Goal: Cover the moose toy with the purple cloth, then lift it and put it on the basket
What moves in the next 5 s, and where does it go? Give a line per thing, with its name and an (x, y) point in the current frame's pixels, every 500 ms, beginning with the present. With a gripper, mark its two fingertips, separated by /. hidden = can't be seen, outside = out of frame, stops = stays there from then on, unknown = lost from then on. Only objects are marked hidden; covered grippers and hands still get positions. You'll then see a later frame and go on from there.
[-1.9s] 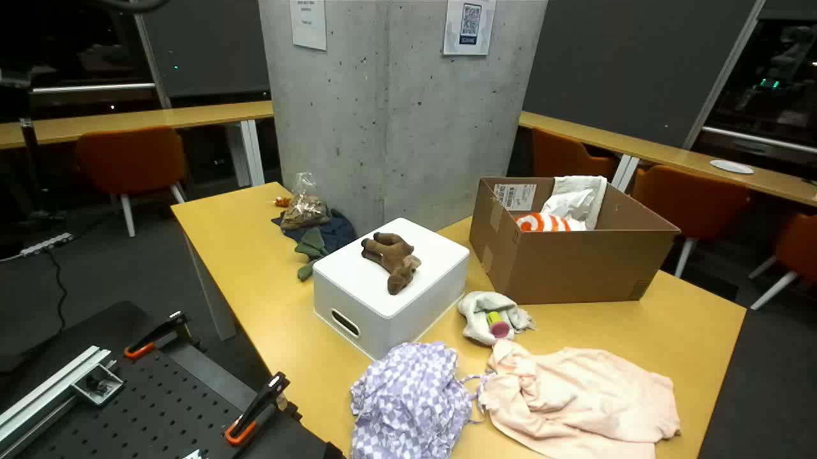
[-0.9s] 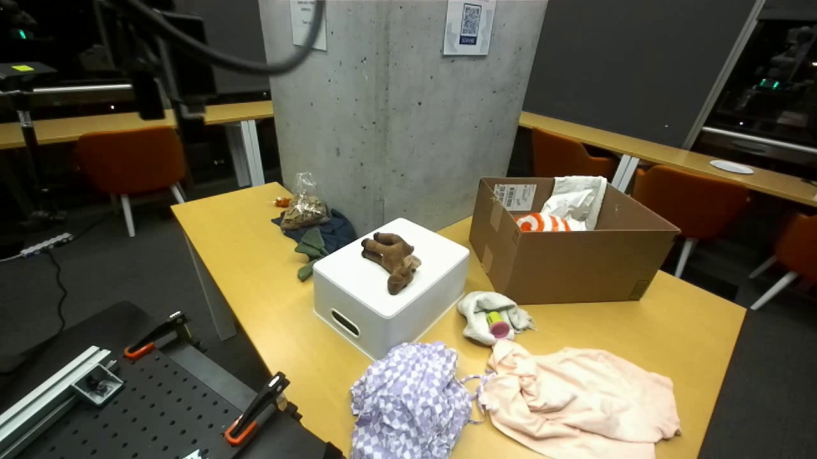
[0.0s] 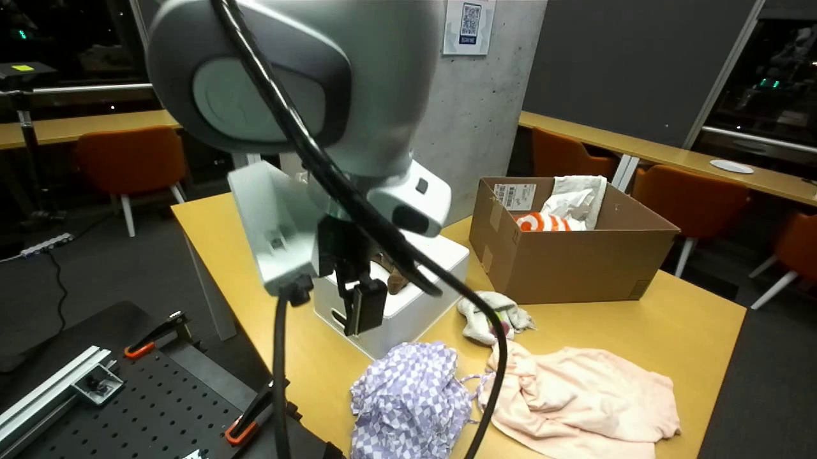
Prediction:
purple checkered cloth: (410, 400) (410, 400) (410, 400) (410, 400) (420, 403) (436, 407) (466, 397) (532, 351) (454, 270) (399, 254) (384, 268)
gripper: (352, 330)/(326, 278) (398, 384)/(374, 335) (427, 420)/(405, 373) (436, 410)/(416, 369) (431, 401)/(418, 371) (438, 393)/(435, 385) (507, 384)/(506, 382) (547, 283)/(545, 281) (464, 190)/(462, 189) (386, 181)/(378, 175) (417, 196)/(394, 179)

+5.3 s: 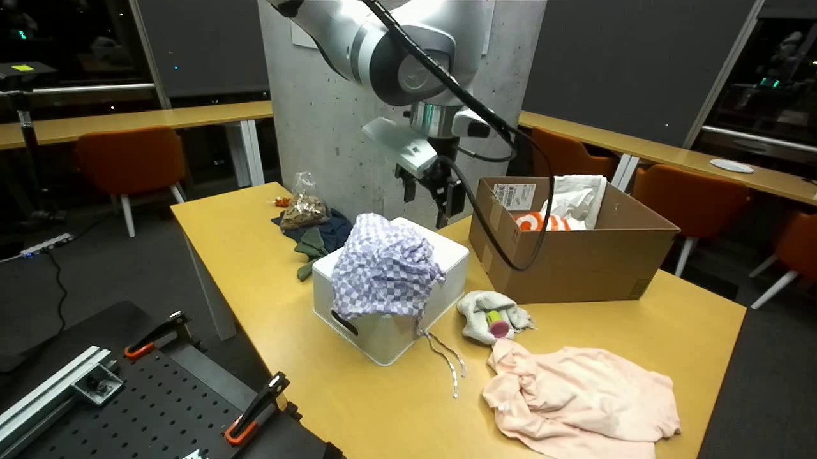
purple checkered cloth: (384, 268) (384, 268) (384, 268) (384, 268) (384, 269) (384, 271) (384, 273) (385, 270) (390, 270) (402, 256) (409, 246)
gripper: (440, 226)/(411, 203) (409, 254)/(379, 227) (393, 261)/(363, 234) (390, 245)/(360, 222) (402, 244)/(374, 226) (396, 261)/(370, 245) (400, 273)/(374, 259) (400, 267)/(379, 256) (399, 265)/(392, 261) (410, 238)/(407, 236) (428, 195)/(424, 194)

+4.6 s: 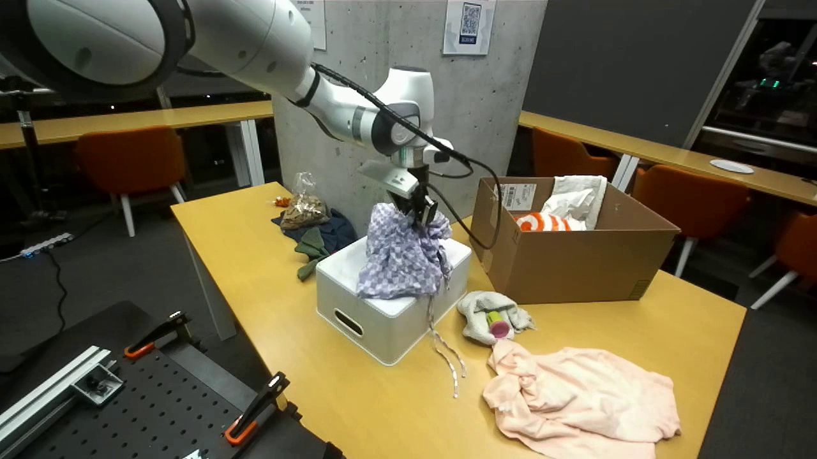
purple checkered cloth: (405, 252) (410, 245) (415, 238) (408, 244) (396, 256) (395, 257) stops
gripper: (414, 229)/(411, 228) (430, 187)/(426, 186) (428, 183)/(424, 181) (405, 212)/(401, 210) (394, 225)/(383, 220) (418, 219)/(390, 205) (417, 225)/(387, 210) (413, 239)/(384, 228) (409, 244)/(382, 237) (409, 268)/(383, 260) (404, 268)/(391, 263)

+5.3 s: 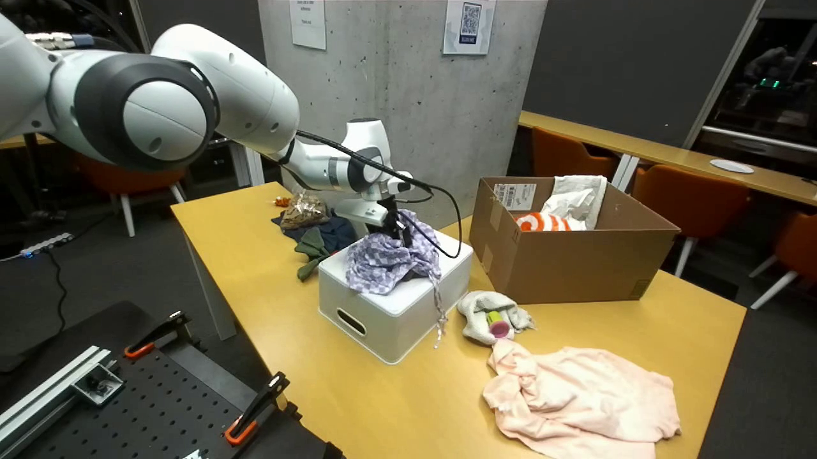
purple checkered cloth: (393, 255) (402, 255) (410, 255) (411, 251) (411, 250) (411, 257) (397, 249) (382, 240) (378, 238) (400, 245) (394, 224)
brown plush moose toy: hidden hidden hidden hidden hidden hidden hidden (394, 237) (382, 232) hidden (408, 221)
gripper: (393, 252)/(390, 251) (387, 245)/(387, 245) (416, 253)/(410, 252) (416, 218)/(396, 214) (441, 218)/(414, 214) (444, 260)/(417, 253) (437, 267)/(416, 261) (398, 238)/(391, 236) (399, 243)/(392, 242) (426, 255)/(419, 253) (413, 219)/(406, 217)

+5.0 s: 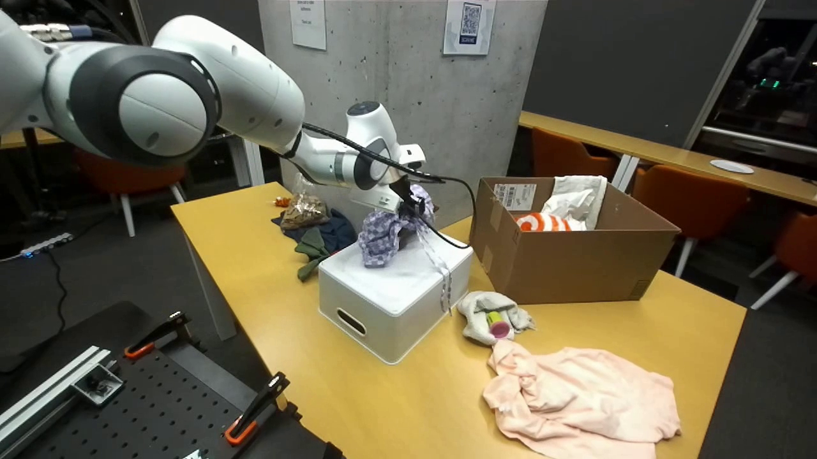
purple checkered cloth: (394, 224) (407, 191) (409, 156) (402, 113) (379, 129) (370, 171) (392, 211) (396, 232) (391, 245) (388, 251) (390, 254)
brown plush moose toy: (408, 221) (415, 180) (420, 142) (417, 96) (396, 113) (385, 157) (403, 200) (408, 222) (405, 237) (405, 244) (404, 257)
gripper: (413, 219)/(406, 217) (422, 180)/(414, 179) (427, 144)/(419, 143) (423, 93)/(413, 94) (401, 103)/(391, 102) (388, 156)/(379, 153) (413, 194)/(404, 190) (423, 212)/(415, 208) (409, 229)/(401, 226) (408, 239)/(400, 236) (414, 234)/(391, 225)

